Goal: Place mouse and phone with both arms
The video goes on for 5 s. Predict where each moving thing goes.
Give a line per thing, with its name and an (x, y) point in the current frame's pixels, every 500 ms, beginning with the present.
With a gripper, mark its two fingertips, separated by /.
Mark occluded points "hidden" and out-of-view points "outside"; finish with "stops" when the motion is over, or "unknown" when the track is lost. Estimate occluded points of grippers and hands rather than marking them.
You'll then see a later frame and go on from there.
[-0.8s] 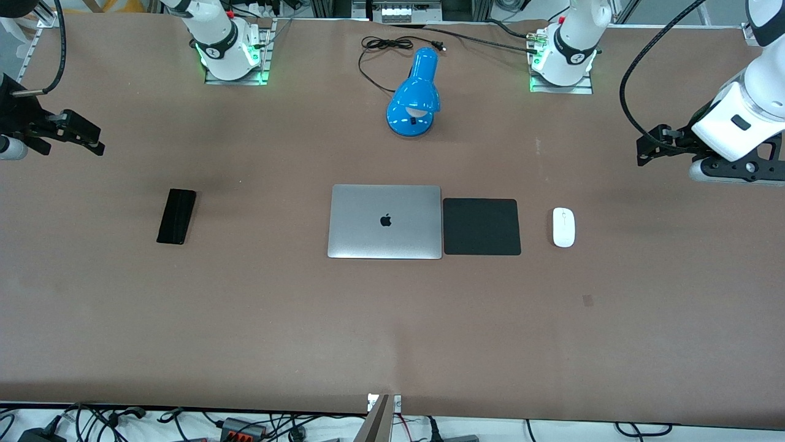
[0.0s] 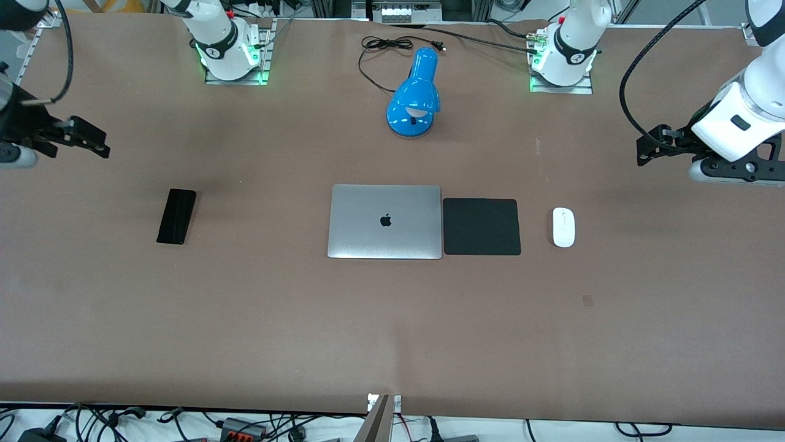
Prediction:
black smartphone: (177, 216) (177, 216) (177, 216) (177, 216) (177, 216) (177, 216) (177, 216) (177, 216) (183, 216) (235, 218) (280, 216)
white computer mouse: (563, 227) (563, 227) (563, 227) (563, 227) (563, 227) (563, 227) (563, 227) (562, 228) (554, 229) (519, 224) (491, 224)
robot's left gripper: (640, 162)/(691, 164) (618, 197)/(664, 200) (574, 236)/(612, 240) (556, 236)/(590, 242) (551, 230)/(583, 235) (548, 228)/(579, 233) (550, 228)/(572, 231) (550, 229)/(570, 232) (544, 232)/(565, 235) (507, 222)/(528, 226) (477, 223)/(497, 227)
robot's right gripper: (58, 154)/(106, 155) (75, 185)/(117, 188) (123, 212)/(158, 214) (145, 216)/(177, 219) (152, 218)/(183, 221) (159, 217)/(189, 219) (161, 215)/(190, 217) (164, 214)/(188, 216) (168, 216)/(193, 216) (223, 220)/(248, 218) (279, 212)/(304, 213)

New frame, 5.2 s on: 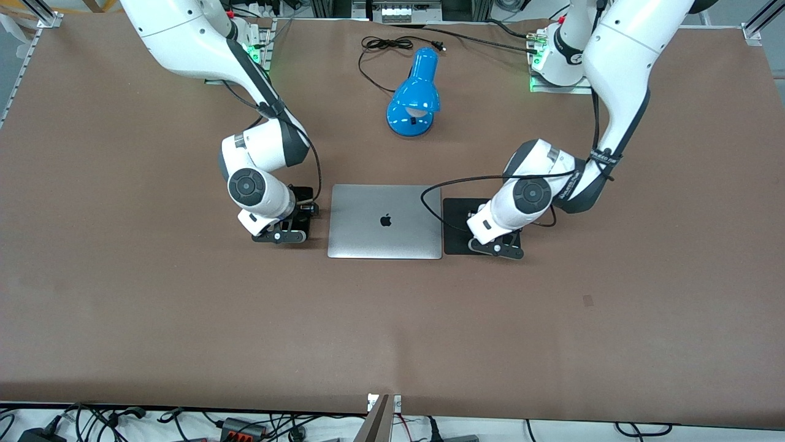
robot's left gripper: (474, 225)/(495, 230) (469, 225)/(495, 230) (494, 234)/(528, 237) (549, 233)/(588, 235) (621, 214)/(668, 210) (681, 173)/(731, 174) (675, 151)/(726, 154) (675, 156)/(726, 158) stops
robot's right gripper: (283, 213)/(308, 213) (282, 215)/(307, 215) (279, 219)/(311, 219) (234, 216)/(272, 218) (156, 214)/(201, 220) (54, 210)/(104, 213) (38, 202)/(89, 203) (50, 173)/(99, 174) (50, 163)/(98, 164) (49, 162)/(98, 163) (43, 161)/(92, 163)

